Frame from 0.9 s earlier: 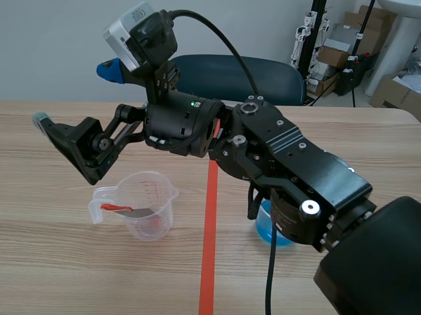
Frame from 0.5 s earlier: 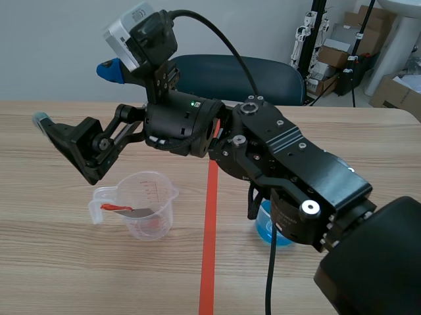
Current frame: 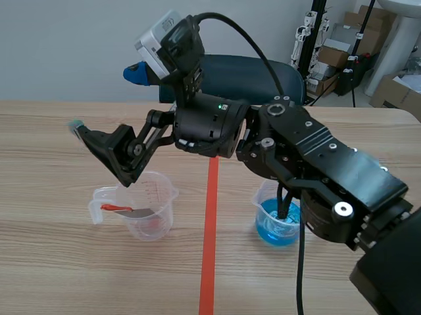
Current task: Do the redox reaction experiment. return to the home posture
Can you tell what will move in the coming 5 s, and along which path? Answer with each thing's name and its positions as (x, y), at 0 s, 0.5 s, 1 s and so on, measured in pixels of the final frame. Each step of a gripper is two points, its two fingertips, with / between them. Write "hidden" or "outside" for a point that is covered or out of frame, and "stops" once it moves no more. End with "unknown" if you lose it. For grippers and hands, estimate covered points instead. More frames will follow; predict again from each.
robot's left gripper: outside outside outside outside/(51, 165) (32, 121)/(81, 179) (34, 137)/(80, 197) (36, 144)/(78, 207) stops
robot's right gripper: (78, 121)/(128, 74) (108, 108)/(163, 51) (163, 117)/(217, 49) (231, 144)/(275, 70) (273, 188)/(311, 107) (294, 183)/(335, 111) (298, 174)/(347, 113) (284, 176)/(333, 116) (268, 169)/(322, 114) (277, 166)/(330, 108) (289, 147)/(346, 96)

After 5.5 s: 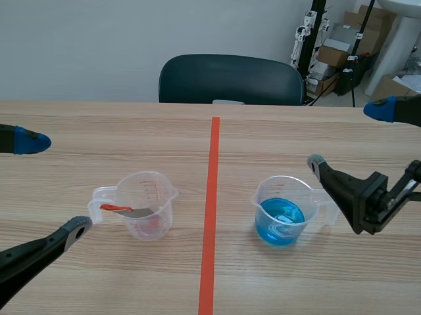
robot's right gripper: (319, 158)/(373, 110) (331, 139)/(383, 94) (338, 132)/(387, 85) stops

